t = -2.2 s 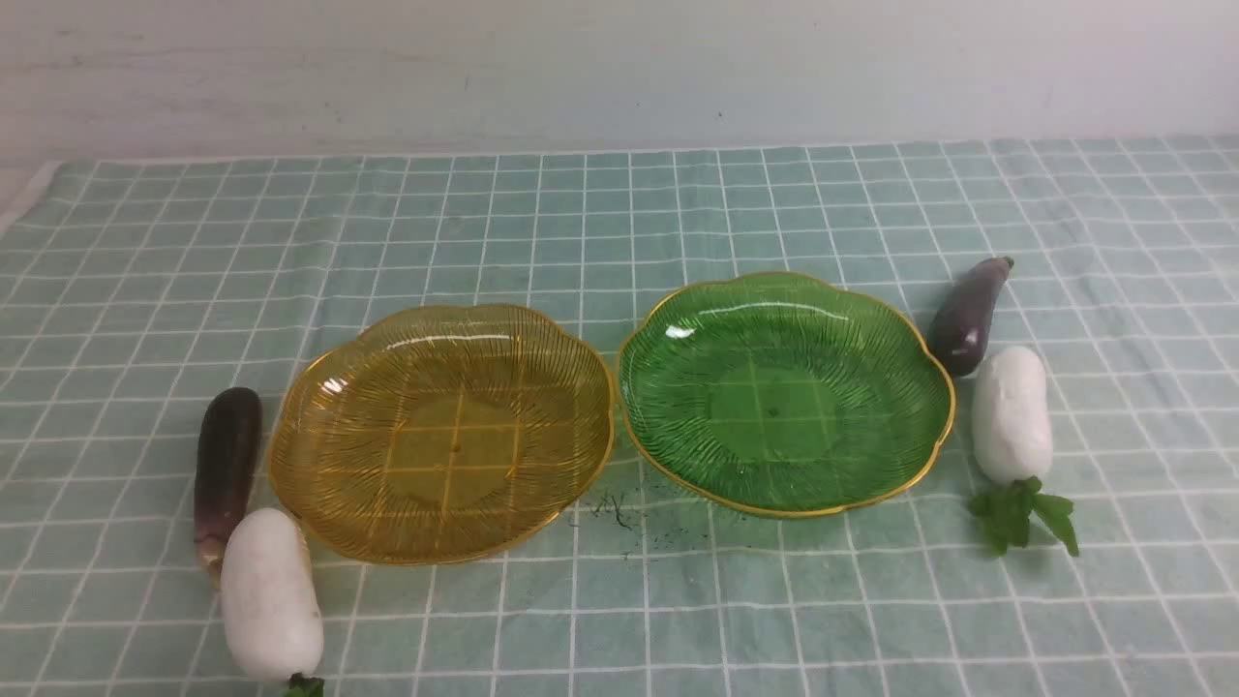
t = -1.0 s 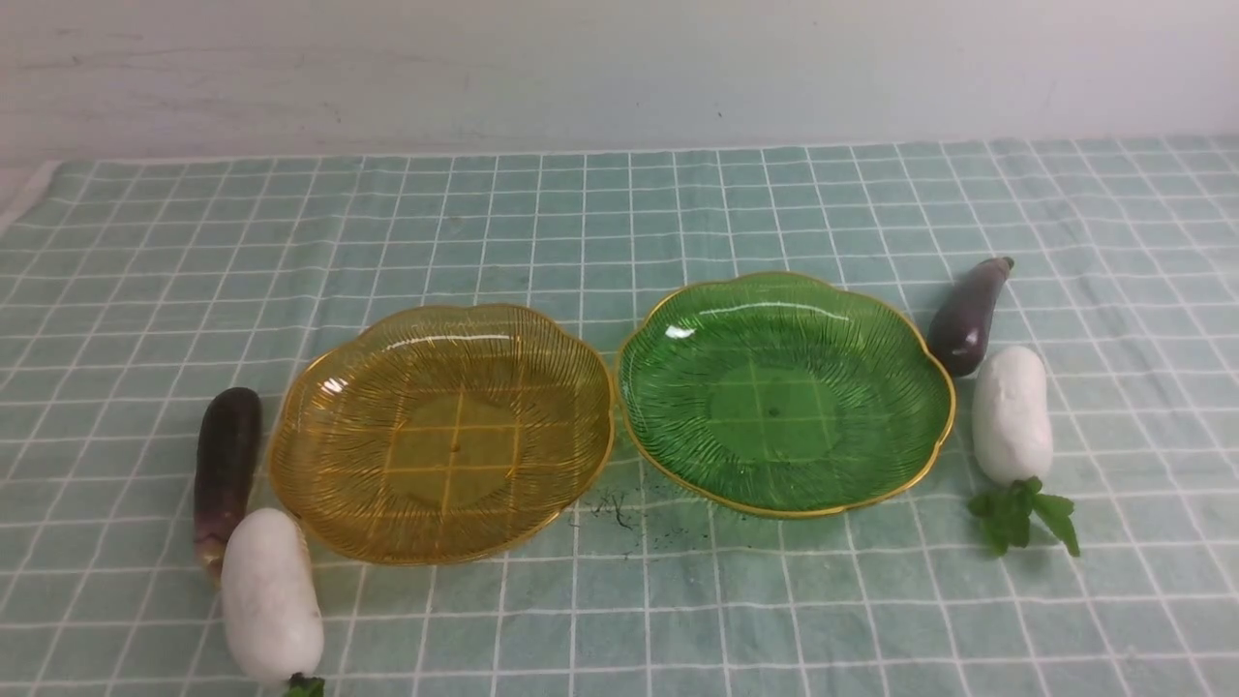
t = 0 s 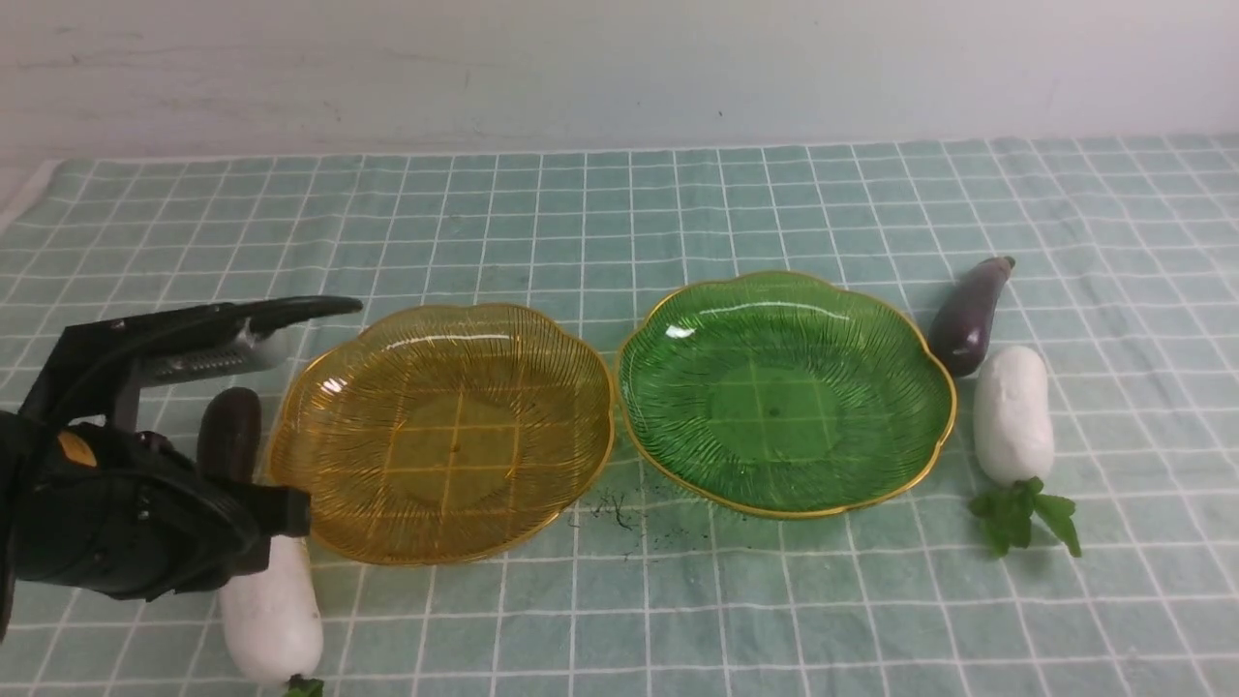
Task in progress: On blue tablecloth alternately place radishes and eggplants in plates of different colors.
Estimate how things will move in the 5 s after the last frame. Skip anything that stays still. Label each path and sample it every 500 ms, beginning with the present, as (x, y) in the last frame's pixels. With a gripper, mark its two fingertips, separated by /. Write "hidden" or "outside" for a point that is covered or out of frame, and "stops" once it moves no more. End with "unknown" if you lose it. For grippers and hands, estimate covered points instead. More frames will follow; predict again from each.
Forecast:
white radish with green leaves: (273, 604) (266, 608) (236, 623) (278, 506) (355, 426) (418, 434) (424, 434) (414, 433) (403, 430) stops
white radish with green leaves: (1013, 430) (1013, 430) (1013, 430) (1013, 430) (1023, 429) (1042, 428) (737, 364) (560, 388) (499, 439) (485, 442) (482, 443)
purple eggplant with tan stem: (225, 480) (225, 480) (225, 480) (225, 480) (225, 480) (225, 480) (225, 480) (225, 480) (225, 480) (217, 464) (180, 385)
robot's left gripper: (250, 555)/(264, 553) (187, 616)/(298, 588) (211, 657)/(287, 639) (268, 535)/(342, 517) (344, 398)/(408, 387) (365, 417)/(442, 406) (219, 310)/(220, 310) (129, 390)/(130, 390) (151, 435)/(165, 432) (166, 520)/(244, 502) (159, 447)/(196, 439)
robot's right gripper: outside (1180, 516)/(1180, 516) (1129, 503)/(1129, 503) (1175, 391)/(1183, 391) (1011, 383)/(1082, 396) (992, 414)/(1053, 424) (712, 240)/(767, 257) (501, 372)/(558, 380) (502, 286)/(576, 291) (697, 100)/(776, 110) (1050, 10)/(1141, 6)

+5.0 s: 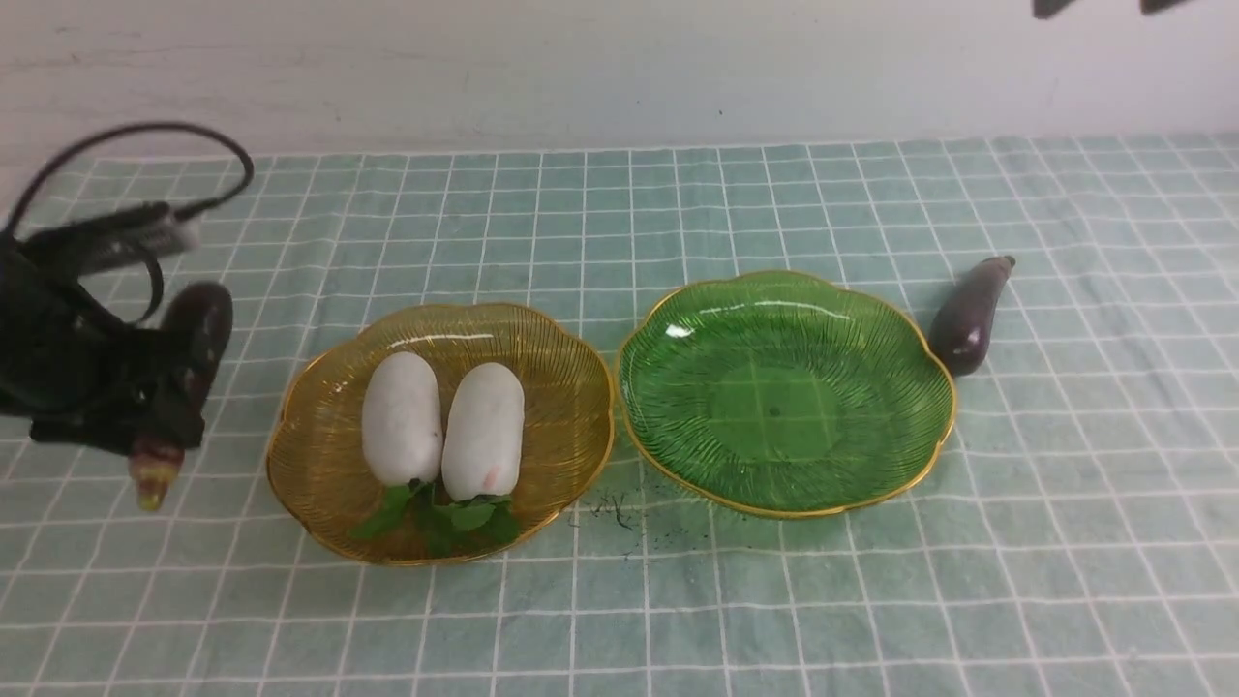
purple eggplant with tan stem: (180, 385) (490, 354) (735, 338) (722, 383) (726, 395) (730, 406) stops
purple eggplant with green stem: (968, 318) (968, 318) (978, 296) (1028, 188) (934, 268) (839, 348) (805, 364) (805, 359) stops
robot's left gripper: (159, 447)/(196, 439) (598, 280)/(635, 282) (712, 402)/(748, 403) (653, 375)/(686, 373) (486, 170)/(486, 170) (277, 370)/(277, 370) (136, 450)/(136, 450) (176, 406)/(176, 406) (51, 514)/(51, 514) (26, 582)/(26, 582) (36, 602)/(36, 602)
robot's right gripper: (1050, 10)/(1141, 6) (997, 231)/(1057, 252) (946, 304)/(999, 328) (990, 172)/(1034, 187) (819, 294)/(863, 300) (822, 313)/(899, 318) (1229, 31)/outside outside outside outside outside

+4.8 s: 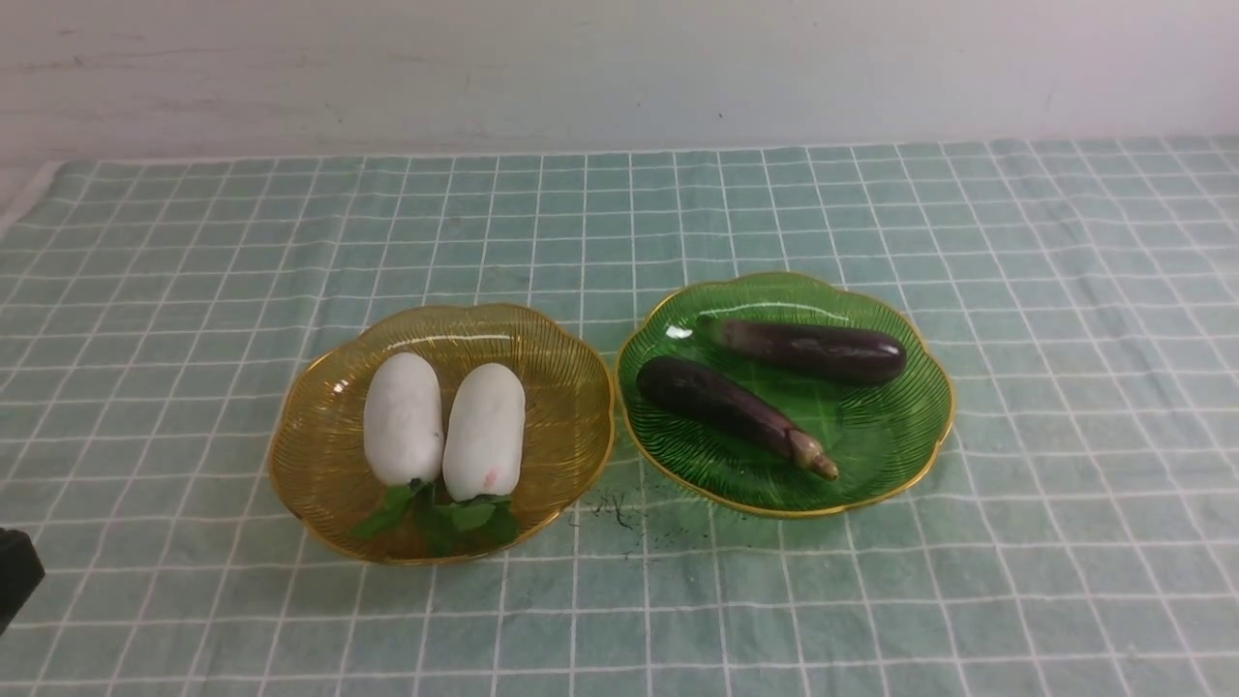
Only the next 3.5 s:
robot's left gripper: (26, 554)/(26, 554) outside stops

